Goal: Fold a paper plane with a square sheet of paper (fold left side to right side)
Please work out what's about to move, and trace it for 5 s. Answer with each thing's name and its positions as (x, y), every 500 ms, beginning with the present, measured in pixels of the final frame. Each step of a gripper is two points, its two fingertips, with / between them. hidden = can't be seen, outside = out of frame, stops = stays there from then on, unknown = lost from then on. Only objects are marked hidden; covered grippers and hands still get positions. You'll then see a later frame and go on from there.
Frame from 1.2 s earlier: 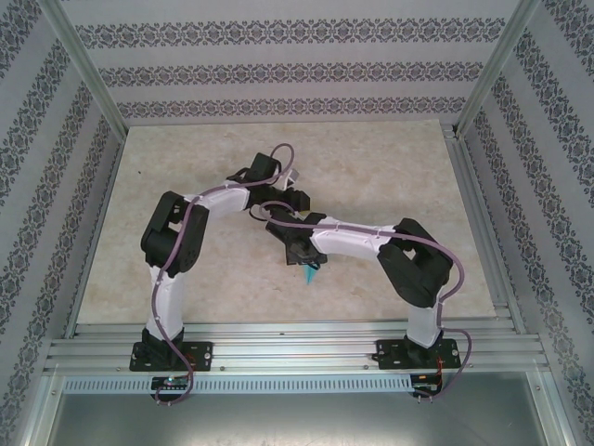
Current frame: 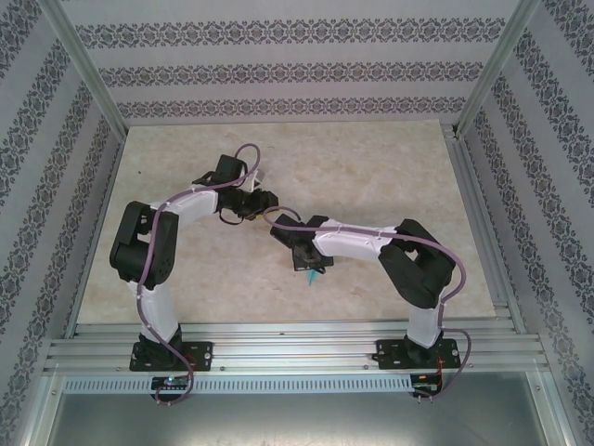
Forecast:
teal paper plane: (305, 249) (321, 238) (326, 232) (328, 213) (330, 182) stops
robot's left gripper: (270, 213)/(279, 209) (243, 205)/(252, 200) (234, 212)/(246, 208) (225, 215)/(239, 211) (202, 223)/(230, 218) (194, 222)/(224, 217) (193, 223)/(223, 218) (175, 220)/(208, 212) (151, 220)/(186, 211) (165, 219)/(198, 216) (179, 208)/(211, 210)
robot's right gripper: (314, 262)/(314, 262) (329, 243)/(329, 243) (327, 246)/(332, 245) (331, 237)/(331, 237) (333, 189)/(334, 189) (331, 193)/(334, 193) (331, 189)/(340, 189) (359, 179)/(377, 178) (393, 213)/(428, 219) (392, 201)/(425, 205) (394, 193)/(426, 197)

